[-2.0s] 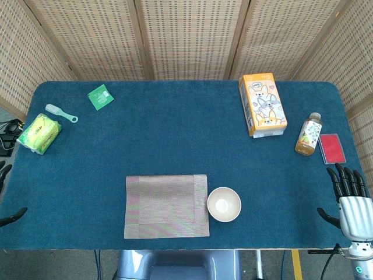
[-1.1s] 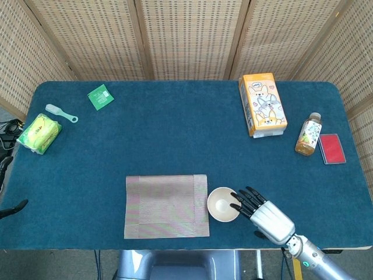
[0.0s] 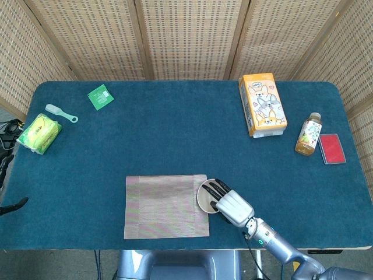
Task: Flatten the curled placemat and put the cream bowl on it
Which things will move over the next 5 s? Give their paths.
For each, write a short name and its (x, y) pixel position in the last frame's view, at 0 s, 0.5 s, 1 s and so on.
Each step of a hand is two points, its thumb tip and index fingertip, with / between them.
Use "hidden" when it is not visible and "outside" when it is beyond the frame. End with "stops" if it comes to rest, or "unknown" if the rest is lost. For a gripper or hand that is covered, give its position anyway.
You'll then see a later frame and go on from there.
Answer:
cream bowl: (213, 196) (217, 166) (257, 143) (271, 147) (275, 152) stops
left robot hand: (27, 198)/(13, 155) (27, 198)/(13, 155) (29, 198)/(16, 155) (29, 199)/(16, 156) (30, 200)/(17, 157) (53, 206)/(51, 167) (98, 222)/(113, 197) (119, 235)/(135, 223) (122, 237)/(139, 227) (125, 238)/(142, 228) (131, 237)/(147, 228)
right robot hand: (219, 213)/(213, 208) (233, 174)/(228, 170) (271, 153)/(267, 147) (282, 160)/(282, 149) (292, 173)/(295, 146) (307, 186)/(312, 146) (312, 198)/(322, 158) (314, 199)/(325, 159) stops

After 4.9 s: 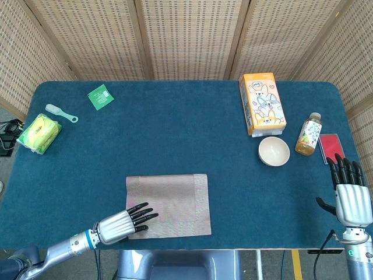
brown woven placemat: (168, 206) (168, 206) (167, 206) (167, 198) (162, 180) stops
left robot hand: (129, 238)/(147, 229) (135, 235)/(149, 227) (140, 230)/(149, 225) (143, 184)/(148, 177) (132, 144)/(133, 135) (100, 138)/(90, 103) (51, 164)/(34, 120) (41, 178)/(24, 135) (43, 177)/(26, 134) stops
right robot hand: (316, 198)/(327, 158) (317, 198)/(328, 158) (316, 199)/(326, 159) (316, 199)/(326, 159) (316, 199)/(325, 159) (305, 202)/(306, 163) (270, 210)/(254, 175) (235, 218)/(207, 192) (212, 217)/(189, 199) (205, 217)/(184, 200) (199, 214)/(179, 198)

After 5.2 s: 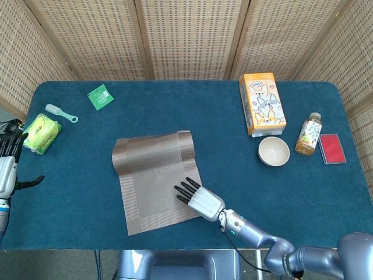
brown woven placemat: (160, 180) (161, 183) (173, 192) (195, 185) (207, 176) stops
left robot hand: (44, 177)/(28, 134) (45, 177)/(29, 134) (46, 177)/(30, 134) (47, 178)/(32, 135) (49, 179)/(35, 135) (55, 181)/(47, 139) (78, 184)/(79, 148) (110, 185)/(124, 160) (130, 188)/(145, 169) (139, 188)/(155, 171) (145, 188)/(160, 172)
right robot hand: (197, 212)/(177, 197) (192, 210)/(182, 201) (209, 217)/(203, 210) (231, 189)/(214, 180) (255, 157)/(238, 135) (274, 174)/(265, 139) (284, 197)/(280, 158) (291, 208)/(292, 169) (291, 206)/(293, 168) (293, 205)/(295, 166) (294, 204)/(297, 165)

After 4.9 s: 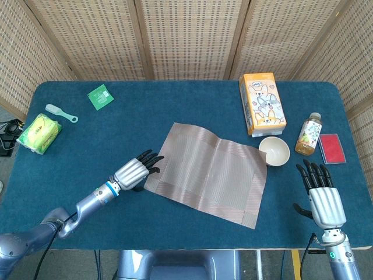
brown woven placemat: (209, 175) (211, 175) (214, 175) (214, 175) (211, 175) (198, 182) (180, 191) (177, 193) (173, 195) (169, 197) (168, 197)
left robot hand: (143, 188)/(159, 172) (150, 186)/(163, 173) (157, 180)/(167, 173) (156, 182)/(163, 177) (152, 181)/(156, 178) (138, 197)/(142, 195) (127, 214)/(131, 211) (124, 218)/(128, 215) (121, 220)/(125, 217) (116, 225)/(122, 217) (91, 201)/(106, 162)

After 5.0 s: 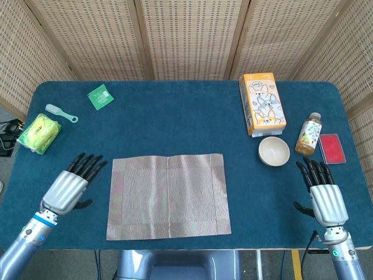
cream bowl: (274, 151) (274, 151) (274, 151) (270, 149) (257, 147) (224, 154) (173, 183) (152, 195) (158, 197) (167, 199) (166, 198)
left robot hand: (91, 201)/(106, 162) (64, 184)/(62, 141) (57, 179)/(51, 135) (57, 178)/(50, 135) (57, 178)/(50, 134) (58, 178)/(51, 134) (56, 177)/(48, 133) (57, 178)/(49, 134) (57, 177)/(49, 133) (57, 178)/(50, 133) (55, 181)/(48, 137)
right robot hand: (294, 202)/(297, 163) (283, 191)/(281, 153) (275, 175)/(272, 151) (270, 166)/(268, 157) (262, 164)/(261, 158) (234, 173)/(233, 169) (186, 196)/(184, 192) (166, 206)/(163, 202) (171, 208)/(168, 204) (189, 210)/(162, 186) (219, 194)/(197, 176)

